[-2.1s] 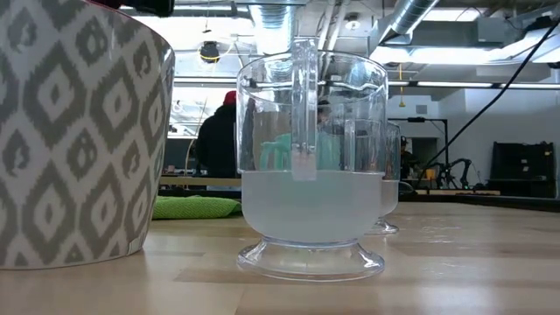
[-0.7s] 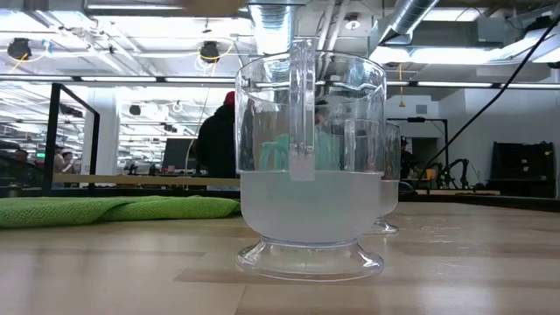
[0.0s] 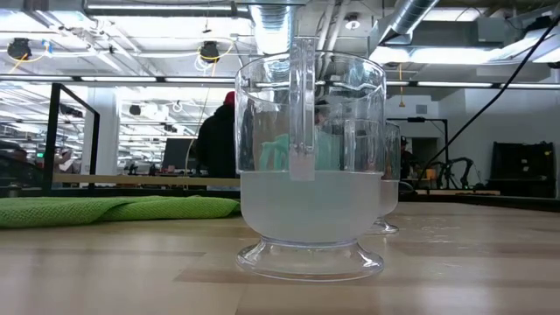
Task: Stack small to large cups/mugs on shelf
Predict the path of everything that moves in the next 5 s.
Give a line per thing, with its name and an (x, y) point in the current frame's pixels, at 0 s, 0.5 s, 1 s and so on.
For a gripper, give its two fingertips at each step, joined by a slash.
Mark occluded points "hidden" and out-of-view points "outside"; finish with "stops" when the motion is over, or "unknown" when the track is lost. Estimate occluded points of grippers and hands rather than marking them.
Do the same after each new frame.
grey and white patterned mug: hidden hidden hidden hidden (201, 75) (204, 114) (204, 133) (202, 145) (201, 152) stops
robot's left gripper: outside outside outside (177, 22)/(178, 21) (193, 78)/(194, 78) (200, 110)/(201, 110) (194, 133)/(194, 133) (197, 144)/(197, 144) stops

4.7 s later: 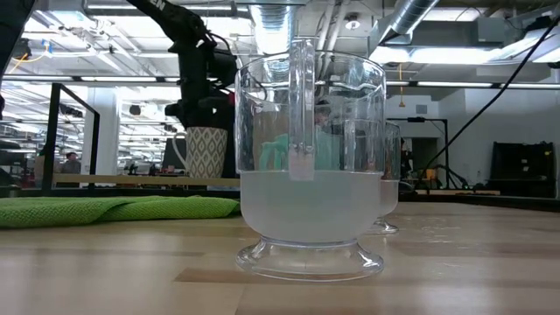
robot's left gripper: (198, 145)/(199, 145) (198, 145)/(201, 145) (201, 138)/(209, 137) (201, 126)/(209, 124) (209, 94)/(217, 91) (225, 57)/(232, 49) (245, 11)/outside (268, 14)/outside (261, 92)/(275, 82) (243, 122)/(259, 117) (266, 125)/(285, 118)

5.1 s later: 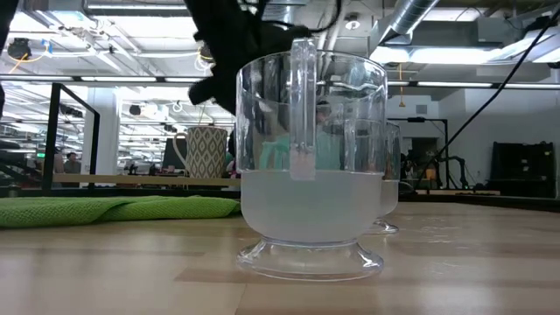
mint green mug: (304, 171) (301, 169) (306, 156) (309, 128) (313, 93) (324, 26) hidden hidden hidden hidden hidden
robot's left gripper: (266, 134)/(285, 128) (269, 164)/(287, 160) (282, 160)/(283, 160) (289, 135)/(289, 135) (299, 102)/(299, 102) (304, 24)/(304, 24) outside outside outside outside outside

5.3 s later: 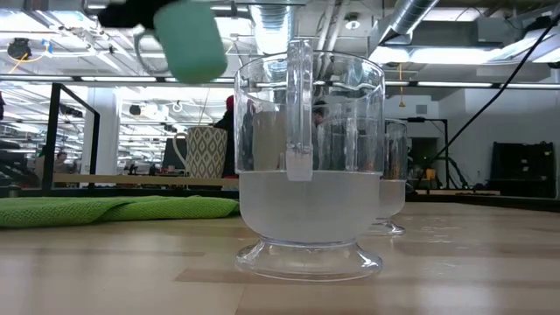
mint green mug: (185, 43) (189, 92) (192, 142) (195, 142) (197, 142) (200, 146) stops
robot's left gripper: (176, 56)/(177, 56) (177, 125)/(177, 125) (180, 140)/(181, 140) (183, 141)/(183, 141) (186, 141)/(186, 141) (187, 144)/(187, 144) (186, 144)/(188, 144) (184, 144)/(196, 143) (166, 133)/(186, 131) (172, 95)/(192, 84) (235, 52)/(250, 22)

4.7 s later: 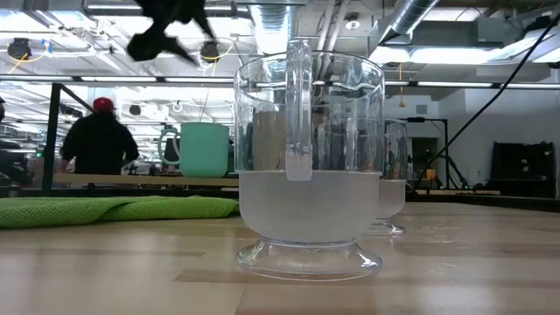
clear footed mug: (367, 177) (367, 177) (367, 177) (367, 177) (346, 175) (343, 147) (346, 113) (368, 36) (376, 7) hidden hidden
robot's left gripper: (199, 66)/(216, 47) (255, 67)/(272, 32) (291, 110)/(315, 82) (307, 138)/(332, 120) (294, 154)/(316, 143) (299, 155)/(300, 154) (307, 133)/(307, 133) (339, 37)/(340, 37) outside outside outside

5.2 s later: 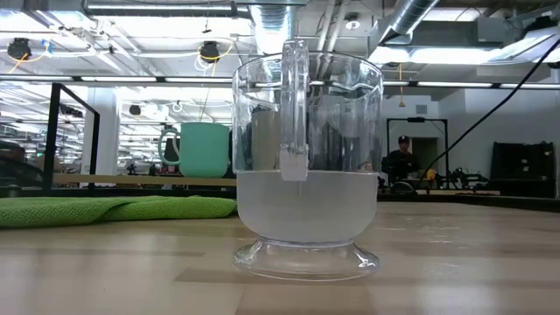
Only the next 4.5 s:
clear footed mug: hidden hidden hidden hidden hidden hidden hidden hidden (203, 9) (161, 41)
robot's left gripper: outside outside outside outside outside outside outside outside outside (154, 44)/(154, 44)

